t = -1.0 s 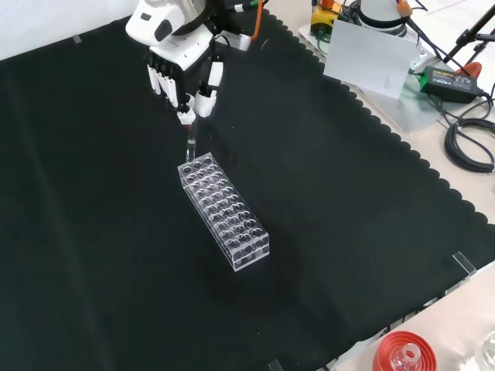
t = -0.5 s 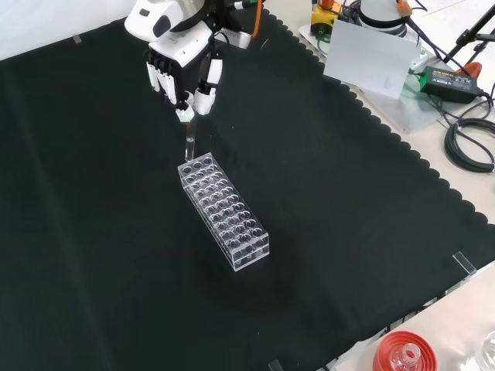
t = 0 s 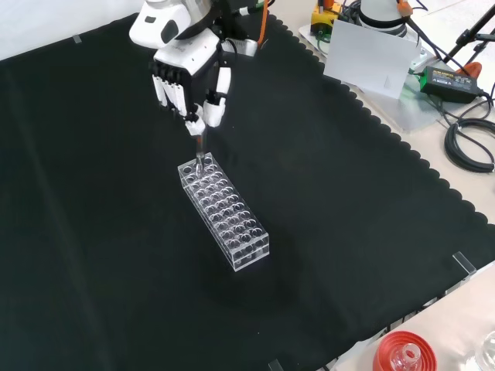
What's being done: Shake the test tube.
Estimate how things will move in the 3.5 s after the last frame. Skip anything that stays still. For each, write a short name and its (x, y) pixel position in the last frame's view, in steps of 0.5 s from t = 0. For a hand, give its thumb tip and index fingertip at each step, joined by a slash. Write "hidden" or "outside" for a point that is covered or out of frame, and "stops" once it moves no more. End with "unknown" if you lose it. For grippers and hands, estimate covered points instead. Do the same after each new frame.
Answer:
clear test tube: (201, 150) (194, 143) (191, 134) (187, 126) (183, 117) (176, 110) (193, 129) (191, 129)
white and black robot hand: (210, 124)/(200, 133) (203, 120)/(192, 128) (199, 110)/(187, 117) (195, 101)/(183, 107) (191, 91)/(179, 97) (185, 85)/(172, 92) (199, 101)/(187, 108) (197, 104)/(185, 112)

